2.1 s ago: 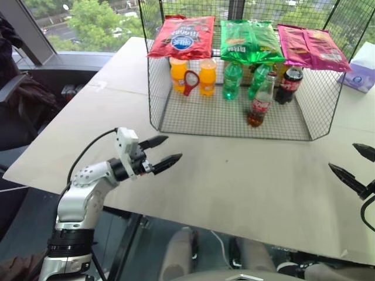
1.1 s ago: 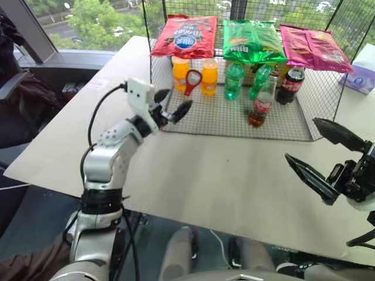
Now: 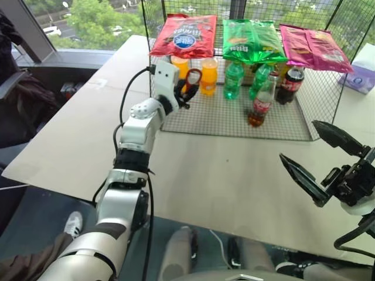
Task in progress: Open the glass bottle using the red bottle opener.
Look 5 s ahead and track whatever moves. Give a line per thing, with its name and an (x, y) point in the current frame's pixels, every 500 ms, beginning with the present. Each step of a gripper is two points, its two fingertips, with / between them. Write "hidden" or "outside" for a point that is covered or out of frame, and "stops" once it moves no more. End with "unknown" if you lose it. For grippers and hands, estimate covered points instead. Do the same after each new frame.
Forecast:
red bottle opener: (192, 81) (201, 86) (209, 91) (217, 100) (219, 102) (219, 105) (223, 112) (250, 112) (297, 100) (307, 103) (309, 104)
left gripper: (184, 80)/(197, 85) (196, 85)/(201, 87) (204, 90)/(208, 92) (212, 98)/(216, 101) (215, 102)/(219, 104) (214, 104)/(217, 106) (212, 107)/(215, 111) (214, 103)/(219, 114) (235, 94)/(251, 109) (253, 95)/(270, 109) (259, 96)/(275, 106)
right gripper: (279, 154)/(312, 122) (266, 149)/(295, 123) (250, 143)/(274, 124) (228, 130)/(247, 121) (213, 118)/(231, 115) (212, 123)/(227, 119) (216, 127)/(222, 125) (242, 125)/(248, 124) (282, 112)/(288, 113) (291, 115)/(297, 116) (292, 116)/(297, 117)

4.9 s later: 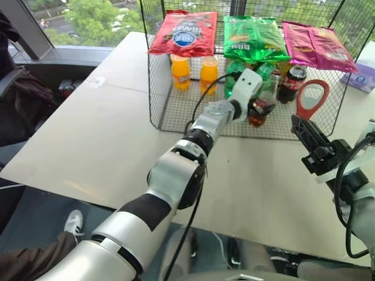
red bottle opener: (309, 104) (308, 105) (308, 106) (309, 107) (309, 107) (299, 109) (282, 113) (263, 117) (255, 121) (254, 119) (258, 119)
glass cola bottle: (264, 101) (263, 100) (263, 100) (263, 100) (268, 100) (260, 110) (242, 125) (227, 138) (226, 141) stops
red metal bottle cap: (276, 73) (273, 71) (271, 71) (272, 71) (277, 70) (269, 81) (249, 97) (232, 111) (231, 117) (233, 118) (234, 119)
left gripper: (259, 95)/(275, 105) (258, 96)/(271, 106) (257, 97)/(269, 107) (258, 97)/(270, 106) (261, 96)/(275, 103) (254, 103)/(267, 113) (237, 116)/(247, 128) (224, 126)/(230, 142) (223, 127)/(230, 150) (225, 127)/(234, 150) (225, 131)/(233, 149)
right gripper: (292, 116)/(298, 117) (291, 117)/(297, 118) (291, 117)/(296, 118) (291, 119)/(296, 119) (291, 119)/(296, 119) (283, 121)/(289, 121) (270, 124)/(275, 125) (255, 128)/(261, 127) (247, 132)/(253, 131) (248, 131)/(254, 129) (255, 131)/(261, 128)

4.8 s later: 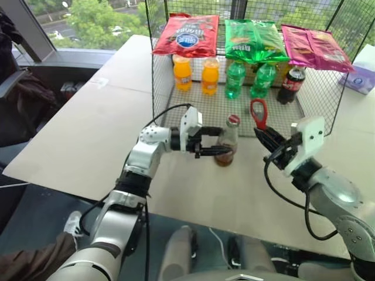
red bottle opener: (260, 116) (255, 125) (255, 125) (254, 122) (245, 120) (237, 119) (235, 119) (239, 118) (244, 102) (261, 144) (268, 163)
red metal bottle cap: (234, 119) (236, 118) (234, 119) (235, 115) (231, 114) (227, 115) (226, 116) (231, 117) (202, 158) (167, 171) (152, 177)
left gripper: (224, 131)/(233, 149) (226, 131)/(233, 149) (225, 124)/(232, 148) (229, 124)/(236, 143) (228, 124)/(236, 141) (225, 124)/(234, 142) (224, 124)/(233, 142) (227, 126)/(236, 145) (232, 126)/(238, 145) (230, 126)/(238, 145) (229, 127)/(236, 145)
right gripper: (254, 128)/(261, 126) (256, 134)/(262, 131) (257, 134)/(262, 131) (255, 129)/(260, 126) (249, 126)/(254, 121) (243, 123)/(248, 118) (242, 122)/(247, 118) (249, 118)/(252, 112) (253, 105)/(255, 99) (261, 150)/(266, 147) (264, 172)/(285, 163)

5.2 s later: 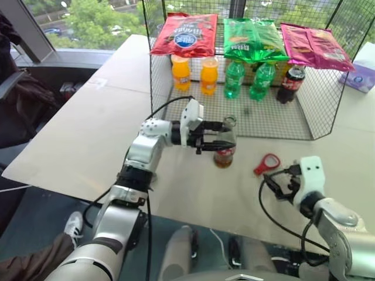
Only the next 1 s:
left gripper: (229, 127)/(236, 145) (229, 119)/(235, 146) (186, 129)/(196, 151)
right gripper: (264, 175)/(294, 161) (263, 167)/(288, 153) (280, 167)/(306, 149)

